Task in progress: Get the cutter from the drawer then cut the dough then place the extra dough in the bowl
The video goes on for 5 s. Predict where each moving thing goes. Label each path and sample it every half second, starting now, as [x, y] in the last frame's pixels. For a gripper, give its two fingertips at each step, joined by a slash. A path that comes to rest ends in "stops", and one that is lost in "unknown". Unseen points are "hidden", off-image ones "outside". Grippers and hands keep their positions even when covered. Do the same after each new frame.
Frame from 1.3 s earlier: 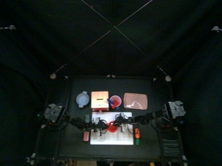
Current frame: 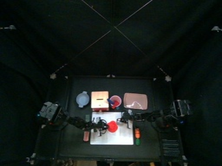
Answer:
robot's left gripper: [109, 124]/[109, 129] [109, 118]/[110, 124] [112, 116]/[112, 123] [113, 116]/[112, 123] [114, 116]/[112, 123] [114, 117]/[113, 123] [114, 118]/[113, 125] [114, 118]/[113, 125] [114, 117]/[113, 124] [114, 118]/[113, 123] [114, 119]/[114, 122]

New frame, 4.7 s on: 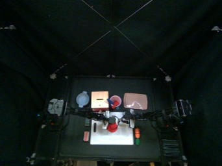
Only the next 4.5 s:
red dough ring: [112, 126] [112, 126] [109, 123] [104, 119] [95, 113] [87, 102] [82, 98] [81, 98] [83, 101] [84, 101]
red dough disc: [112, 127] [112, 126] [110, 124] [109, 122] stops
robot's left gripper: [114, 118]/[113, 123] [114, 119]/[114, 122] [112, 117]/[111, 121] [106, 115]/[105, 118] [97, 109]/[97, 112] [87, 101]/[87, 104] [82, 96]/[84, 99] [79, 94]/[83, 99] [79, 94]/[83, 99] [81, 96]/[84, 101]

